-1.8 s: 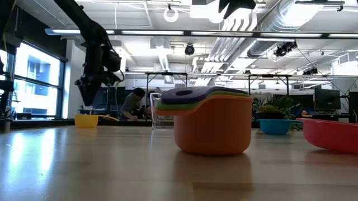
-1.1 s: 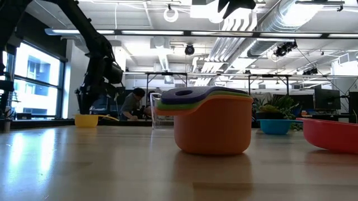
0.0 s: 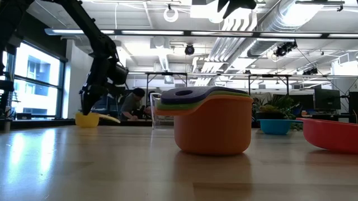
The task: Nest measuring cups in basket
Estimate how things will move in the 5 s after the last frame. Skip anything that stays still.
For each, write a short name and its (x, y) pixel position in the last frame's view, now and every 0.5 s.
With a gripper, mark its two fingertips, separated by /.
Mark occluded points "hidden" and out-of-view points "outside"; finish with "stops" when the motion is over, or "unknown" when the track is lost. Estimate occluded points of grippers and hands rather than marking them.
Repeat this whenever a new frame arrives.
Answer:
yellow measuring cup: (92, 119) (86, 96) (81, 73) (86, 54) (105, 43) (125, 32) (159, 25) (194, 17) (194, 51) (187, 57) (205, 96)
robot's left gripper: (85, 113)/(85, 113) (88, 91)/(88, 91) (81, 68)/(81, 68) (84, 56)/(84, 56) (94, 61)/(94, 61) (145, 41)/(145, 41) (181, 16)/(181, 16) (208, 10)/(208, 10) (214, 50)/(214, 50) (213, 55)/(211, 56) (214, 55)/(211, 57)
robot's right gripper: (218, 14)/(223, 19) (218, 14)/(223, 19) (217, 12)/(222, 17) (217, 12)/(222, 17) (216, 10)/(223, 16) (215, 7)/(222, 12) (212, 9)/(219, 13) (208, 14)/(216, 18) stops

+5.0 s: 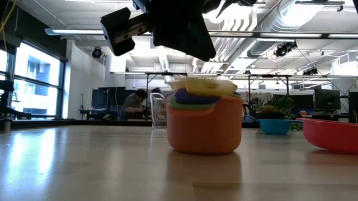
robot's left gripper: (214, 55)/(211, 57) (194, 60)/(194, 60) (153, 32)/(153, 32) (114, 9)/(114, 9) (88, 17)/(88, 17) (82, 20)/(82, 20) (68, 7)/(68, 7) (65, 1)/(65, 1) stops
robot's right gripper: (207, 14)/(215, 18) (206, 11)/(214, 17) (218, 2)/(226, 8) outside outside outside (274, 1)/(306, 6) (272, 63)/(312, 66) (245, 103)/(281, 104) (241, 91)/(276, 92) (221, 21)/(243, 25)

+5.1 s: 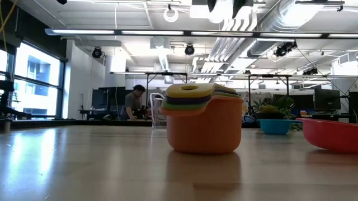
teal measuring cup: (277, 126) (277, 126) (277, 126) (277, 126) (277, 126) (277, 126) (277, 126) (277, 126) (280, 126) (273, 99) (259, 61)
robot's left gripper: (63, 2)/(63, 2) (68, 6)/(67, 5) (75, 12)/(75, 12) (80, 16)/(80, 16) (82, 16)/(82, 16) (86, 15)/(86, 14) (87, 15)/(87, 15) (87, 15)/(87, 15) (87, 15)/(87, 15) (89, 17)/(89, 16) (93, 18)/(93, 18)
robot's right gripper: (212, 15)/(231, 20) (197, 14)/(206, 19) (221, 31)/(227, 33) (261, 57)/(265, 59) (274, 92)/(279, 94) (274, 107)/(279, 109) (276, 123)/(281, 123) (279, 125)/(280, 125) (285, 124)/(285, 124) (281, 102)/(281, 102) (260, 73)/(260, 73)

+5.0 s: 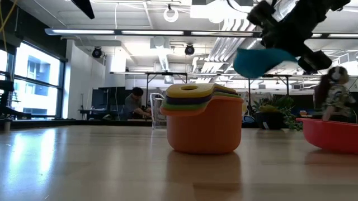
teal measuring cup: (259, 61) (229, 17) (208, 8) (199, 19) (198, 36) (196, 53) (199, 72) (204, 92) (203, 92) (203, 93) (198, 93)
robot's right gripper: (260, 73)/(260, 73) (235, 34)/(235, 34) (223, 21)/(223, 21) (219, 30)/(219, 30) (218, 56)/(218, 56) (222, 71)/(222, 71) (228, 77)/(228, 77) (224, 76)/(235, 79) (232, 59)/(250, 62) (249, 105)/(272, 109) (220, 113)/(241, 118)

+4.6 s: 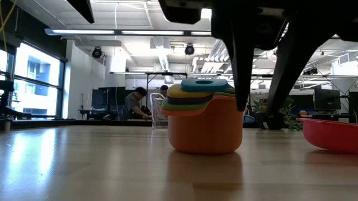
yellow measuring cup: (201, 101) (197, 101) (193, 102) (193, 102) (193, 102) (193, 102) (193, 102) (193, 102) (193, 102) (198, 102) (206, 102)
teal measuring cup: (203, 93) (197, 93) (191, 94) (191, 94) (191, 94) (191, 94) (191, 94) (191, 94) (191, 94) (197, 94) (207, 94)
green measuring cup: (202, 114) (199, 114) (195, 114) (195, 114) (195, 114) (195, 114) (195, 114) (195, 114) (195, 114) (199, 114) (204, 114)
purple measuring cup: (202, 107) (198, 107) (194, 108) (194, 108) (194, 108) (194, 108) (194, 108) (194, 108) (194, 108) (198, 108) (205, 108)
robot's left gripper: (93, 22)/(93, 22) (93, 22)/(93, 22) (93, 22)/(93, 22) (91, 22)/(91, 22) (89, 21)/(89, 21) (103, 29)/(103, 29) (127, 50)/(127, 50) (129, 45)/(129, 45) (129, 92)/(129, 92) (150, 104)/(150, 104) (188, 92)/(188, 92)
robot's right gripper: (245, 113)/(268, 117) (217, 113)/(237, 117) (273, 87)/(294, 88) (340, 36)/(357, 33) (327, 21)/(338, 21) (343, 32)/(353, 33) (330, 38)/(338, 38) (323, 37)/(331, 39) (316, 35)/(325, 37) stops

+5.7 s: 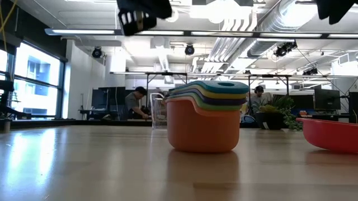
red measuring cup: (335, 135) (335, 135) (335, 135) (335, 135) (335, 135) (336, 135) (335, 134) (332, 122) (294, 68) (239, 14) (211, 1)
robot's left gripper: (169, 17)/(169, 17) outside outside outside outside outside outside outside (112, 5)/(112, 5) (99, 12)/(99, 12) outside
robot's right gripper: (326, 20)/(335, 24) (335, 38)/(348, 43) (326, 71)/(336, 74) (333, 108)/(342, 112) (334, 123)/(343, 126) (332, 126)/(340, 129) (337, 137)/(343, 139) (346, 136)/(346, 136) (299, 76)/(299, 76) (242, 31)/(242, 31) (210, 19)/(210, 19)

